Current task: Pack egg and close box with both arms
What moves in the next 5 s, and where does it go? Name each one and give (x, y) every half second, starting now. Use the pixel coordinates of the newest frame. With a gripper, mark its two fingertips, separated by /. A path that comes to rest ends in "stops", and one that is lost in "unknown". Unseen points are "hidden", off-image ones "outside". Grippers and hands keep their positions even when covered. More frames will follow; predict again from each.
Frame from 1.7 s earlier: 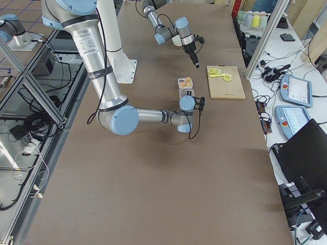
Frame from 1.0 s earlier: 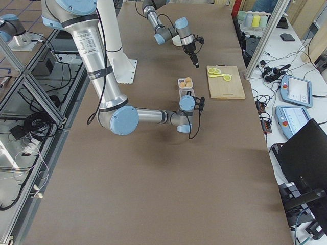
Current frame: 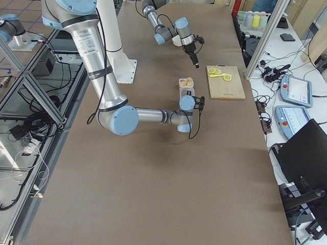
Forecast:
robot's left gripper: (195, 65)/(197, 68) (194, 65)/(197, 68) (195, 68)/(196, 68) (194, 70)/(194, 70) (190, 73)/(190, 73) (186, 76)/(186, 76) stops
robot's right gripper: (188, 101)/(188, 101) (188, 99)/(188, 99) (189, 98)/(189, 98) (190, 97)/(190, 97) (191, 96)/(191, 96) (191, 94)/(191, 95) (191, 93)/(191, 94) (191, 92)/(191, 93) (191, 90)/(191, 91) (192, 87)/(192, 88) (193, 85)/(193, 85)

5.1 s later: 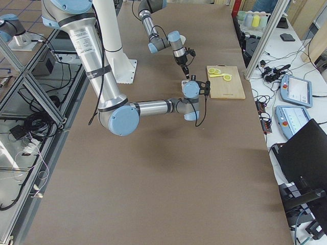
robot's right gripper: (193, 84)/(193, 84) (193, 83)/(193, 83) (193, 83)/(193, 83) (191, 83)/(191, 83) (191, 81)/(191, 81) (191, 77)/(191, 78) (190, 76)/(190, 76) (189, 75)/(189, 75) stops

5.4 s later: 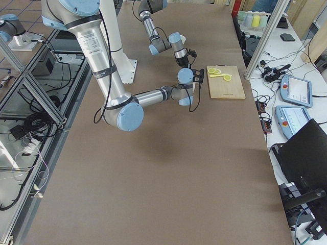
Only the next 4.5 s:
robot's left gripper: (189, 80)/(189, 80) (193, 75)/(193, 75) (194, 65)/(195, 65) (195, 45)/(198, 47) (196, 24)/(199, 26) outside/(200, 3) outside outside stops
robot's right gripper: (189, 73)/(188, 76) (189, 70)/(188, 76) (190, 61)/(187, 74) (191, 60)/(188, 73) (198, 86)/(196, 101) (201, 125)/(205, 140) (190, 151)/(197, 166) (177, 158)/(181, 175) stops

